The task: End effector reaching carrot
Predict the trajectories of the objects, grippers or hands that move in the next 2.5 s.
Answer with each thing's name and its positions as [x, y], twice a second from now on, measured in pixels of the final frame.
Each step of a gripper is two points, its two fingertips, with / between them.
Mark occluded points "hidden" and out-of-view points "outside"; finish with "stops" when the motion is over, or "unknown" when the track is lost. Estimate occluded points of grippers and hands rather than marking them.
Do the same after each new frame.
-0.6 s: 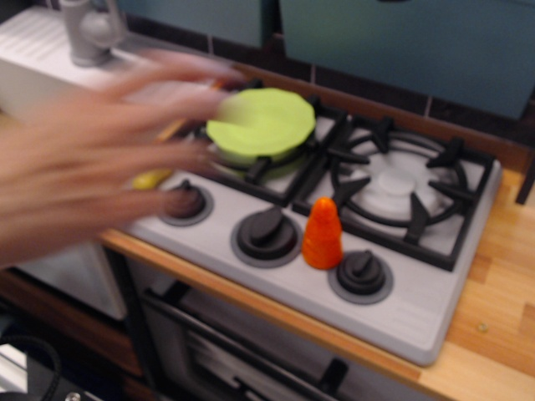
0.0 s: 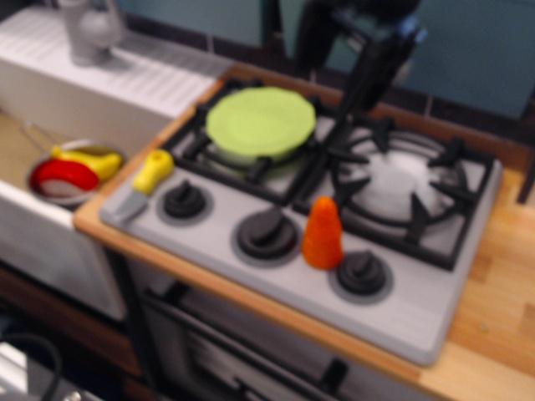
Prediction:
black robot gripper: [304, 70]/[355, 115] [306, 148]/[360, 200] [330, 197]/[386, 255] [320, 185]/[368, 248] [303, 184]/[350, 244] [293, 176]/[339, 235]

